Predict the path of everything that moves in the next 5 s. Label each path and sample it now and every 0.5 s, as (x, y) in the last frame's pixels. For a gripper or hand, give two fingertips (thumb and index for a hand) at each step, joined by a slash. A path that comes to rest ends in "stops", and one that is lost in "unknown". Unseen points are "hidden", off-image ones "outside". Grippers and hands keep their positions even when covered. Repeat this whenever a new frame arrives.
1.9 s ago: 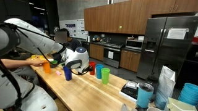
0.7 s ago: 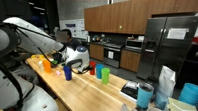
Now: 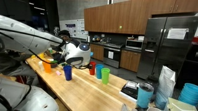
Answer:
gripper: (81, 69)/(89, 70) (80, 67)/(89, 69) (80, 67)/(89, 70) (83, 68)/(92, 70) (85, 69)/(93, 70) (85, 68)/(94, 68) (85, 67)/(94, 67) (89, 61)/(98, 62) (89, 60)/(98, 62) (91, 60)/(100, 62) (92, 61)/(102, 63)

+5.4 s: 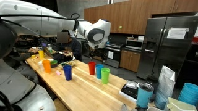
human hand: outside outside outside (9, 102)/(7, 108) (14, 102)/(14, 107) (16, 101)/(16, 107) stops
gripper: (92, 61)/(102, 63) (92, 61)/(102, 64) (92, 63)/(102, 65) (97, 58)/(108, 60) (103, 55)/(113, 56) (106, 55)/(116, 55) (106, 56)/(116, 56) (107, 59)/(116, 59) (107, 60)/(116, 61) (107, 61)/(116, 61) (108, 64)/(116, 64)

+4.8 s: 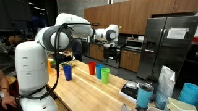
gripper: (107, 63)/(116, 63) (108, 64)/(116, 64) (107, 66)/(115, 66) (107, 66)/(115, 67) (105, 69)/(113, 70) stops

